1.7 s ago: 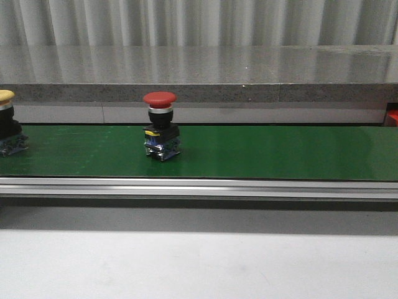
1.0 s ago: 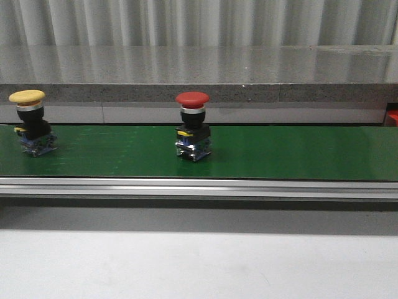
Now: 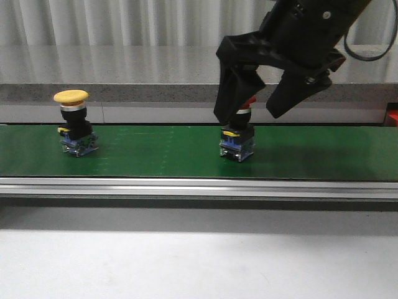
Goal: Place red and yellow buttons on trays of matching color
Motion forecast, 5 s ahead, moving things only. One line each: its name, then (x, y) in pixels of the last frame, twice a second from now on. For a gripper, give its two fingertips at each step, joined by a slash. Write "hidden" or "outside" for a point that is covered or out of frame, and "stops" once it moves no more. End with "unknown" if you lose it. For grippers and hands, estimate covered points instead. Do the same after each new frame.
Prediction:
red mushroom push button: (238, 127) (287, 95) hidden hidden hidden hidden hidden hidden hidden hidden hidden
yellow mushroom push button: (76, 123) (97, 123) (118, 123) (139, 123) (161, 124) (183, 124) (204, 124) (225, 124) (246, 125) (257, 126) hidden
robot's right gripper: (232, 112)/(271, 109) (255, 106)/(275, 106) outside outside outside outside outside (300, 89)/(335, 84) (234, 109)/(268, 100) (240, 115)/(258, 110) outside

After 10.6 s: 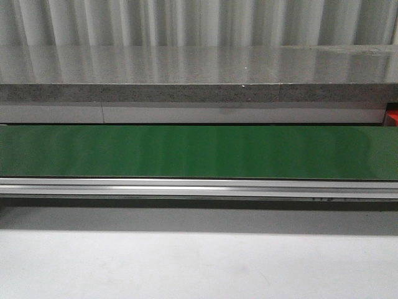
red mushroom push button: hidden hidden hidden hidden hidden hidden hidden hidden hidden (3, 135) (9, 125)

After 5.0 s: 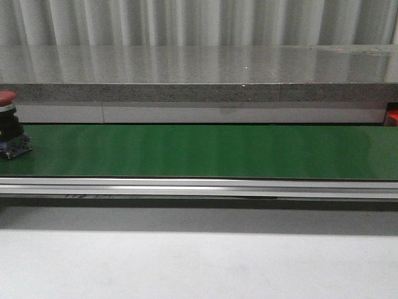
red mushroom push button: (9, 125) (31, 125) (53, 125) (74, 125) (94, 125) (116, 125) (138, 125) (160, 126) (182, 126) (204, 126) (226, 126)
yellow mushroom push button: hidden hidden hidden hidden hidden hidden hidden hidden (2, 128) (14, 126) (32, 125)

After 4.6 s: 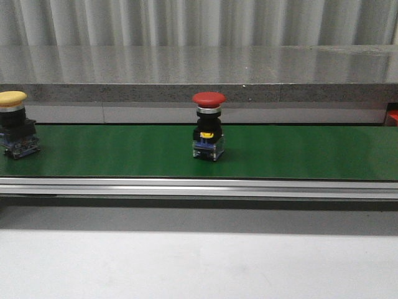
red mushroom push button: (208, 126) (231, 126) (254, 126) (276, 126) hidden hidden hidden hidden hidden hidden hidden
yellow mushroom push button: (16, 125) (36, 125) (59, 125) (82, 125) (105, 125) (127, 125) (149, 125) (170, 125) (192, 126) (215, 126) (238, 126)
robot's right gripper: outside outside (319, 75)/(356, 78) (266, 111)/(297, 108) (299, 45)/(317, 46) outside outside outside outside outside outside

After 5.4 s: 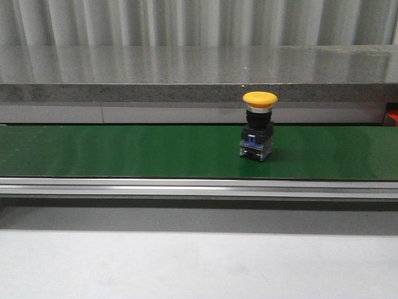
yellow mushroom push button: (258, 126) (281, 126) (318, 118) (374, 95) hidden hidden hidden hidden hidden hidden hidden
robot's right gripper: outside (331, 63)/(357, 64) (290, 115)/(315, 111) (323, 100)/(340, 99) outside outside outside outside outside outside outside

